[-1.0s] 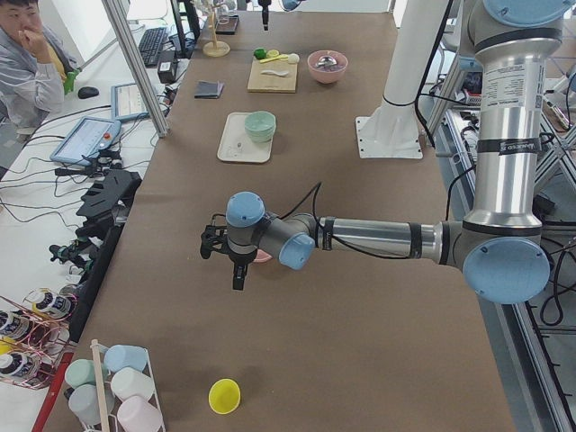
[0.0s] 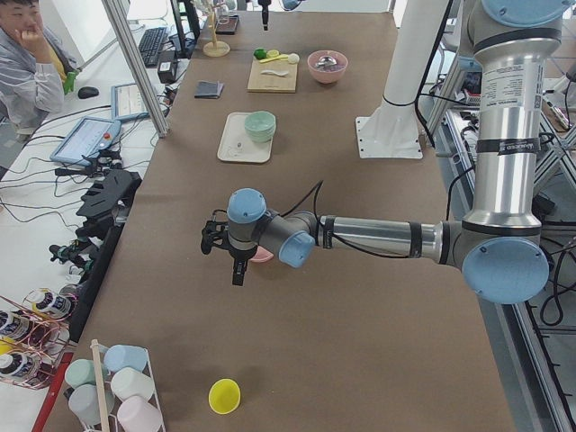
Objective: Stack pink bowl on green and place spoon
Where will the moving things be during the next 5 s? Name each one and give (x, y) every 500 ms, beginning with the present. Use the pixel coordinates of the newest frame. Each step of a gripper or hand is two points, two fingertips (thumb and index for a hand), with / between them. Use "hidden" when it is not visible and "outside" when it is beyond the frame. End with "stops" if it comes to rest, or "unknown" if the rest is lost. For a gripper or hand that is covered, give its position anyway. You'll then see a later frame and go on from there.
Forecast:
small pink bowl: (258, 247) (258, 247) (258, 247) (258, 247) (258, 247) (258, 247) (258, 242) (258, 233) (247, 193) (241, 150) (247, 122)
left gripper: (238, 285)/(239, 280) (237, 277)/(239, 271) (239, 269)/(240, 263) (242, 261)/(243, 256) (245, 254)/(246, 249) (252, 262)/(253, 255) (256, 264)/(257, 257) (256, 252)/(257, 246) (245, 212)/(247, 208) (240, 168)/(242, 165) (247, 138)/(248, 135)
right gripper: (265, 31)/(265, 28) (265, 31)/(265, 28) (265, 34)/(265, 31) (265, 40)/(265, 37) (264, 46)/(264, 43) (263, 51)/(263, 48) (263, 58)/(263, 55) (263, 66)/(263, 63) (264, 72)/(264, 69) (267, 75)/(267, 71) (272, 75)/(272, 72)
person's hand: (18, 32)/(35, 23) (26, 34)/(31, 29) (28, 35)/(29, 30) (27, 35)/(27, 30) (26, 34)/(26, 30) (27, 34)/(27, 30) (28, 34)/(28, 30) (28, 34)/(28, 30) (27, 34)/(27, 29) (31, 33)/(31, 27) (38, 33)/(40, 26)

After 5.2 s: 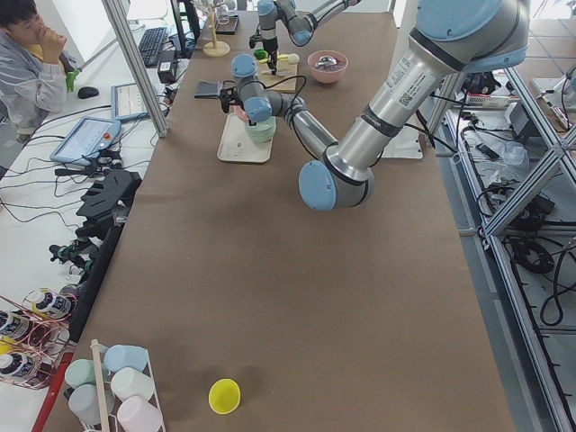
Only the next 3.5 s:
small pink bowl: (249, 111) hidden hidden hidden hidden (260, 120) stops
white spoon: (275, 73) hidden hidden hidden hidden (254, 114) stops
left gripper: (249, 125)/(251, 122) (251, 140)/(254, 137) (254, 156)/(256, 152) (252, 179)/(254, 176) (246, 211)/(249, 206) (240, 242)/(243, 237) (243, 272)/(246, 267) (252, 297)/(255, 292)
right gripper: (274, 75)/(274, 72) (260, 79)/(263, 77) (247, 83)/(253, 82) (243, 76)/(250, 75) (249, 59)/(254, 58) (255, 42)/(257, 40) (262, 29)/(263, 27) (268, 22)/(268, 19)
person's hand: (40, 33)/(43, 26) (38, 33)/(41, 26) (36, 33)/(39, 26) (37, 33)/(42, 26) (42, 35)/(49, 25) (46, 36)/(56, 24) (50, 36)/(60, 25) (53, 35)/(62, 27)

